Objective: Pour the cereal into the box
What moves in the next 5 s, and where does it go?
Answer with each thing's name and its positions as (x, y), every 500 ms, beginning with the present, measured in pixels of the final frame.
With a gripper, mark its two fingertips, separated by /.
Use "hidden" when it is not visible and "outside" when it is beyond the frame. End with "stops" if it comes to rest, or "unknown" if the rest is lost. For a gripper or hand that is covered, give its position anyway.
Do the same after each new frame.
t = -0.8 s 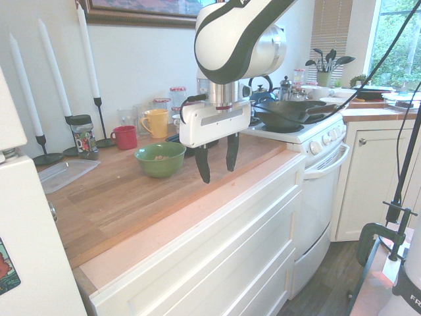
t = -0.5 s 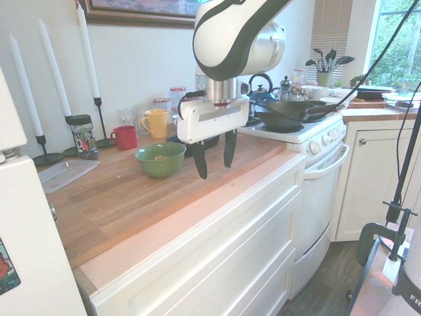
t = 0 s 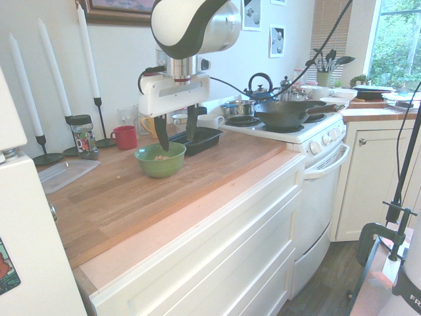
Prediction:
green bowl: (160, 159) (160, 159) (160, 159) (160, 159) (161, 159) (162, 159) (166, 152) (172, 138) (177, 125) (181, 119) (185, 116)
robot gripper: (166, 151)/(189, 141) (157, 162)/(178, 148) (148, 173)/(167, 155) (142, 182)/(158, 161) (146, 180)/(157, 162) (151, 178)/(157, 162) (155, 170)/(160, 156) (157, 152)/(164, 140) (159, 134)/(168, 124) (163, 124)/(173, 116) (169, 116)/(180, 110)

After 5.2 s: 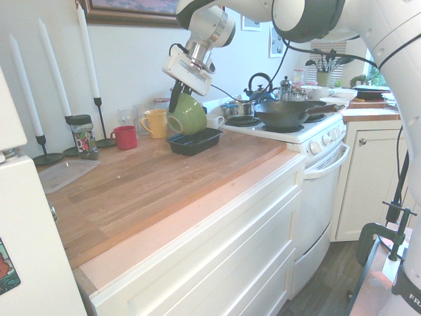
green bowl: (187, 115) (187, 113) (186, 112) (185, 112) (183, 111) (180, 108) (170, 110) (157, 120) (151, 136) (151, 152) (150, 160)
robot gripper: (171, 113)/(182, 107) (172, 108)/(184, 105) (174, 103)/(187, 102) (173, 100)/(187, 100) (172, 98)/(185, 99) (167, 99)/(180, 98) (155, 111)/(166, 104) (142, 128)/(150, 117) (139, 151)/(144, 136) (143, 172)/(145, 155) (143, 180)/(144, 162)

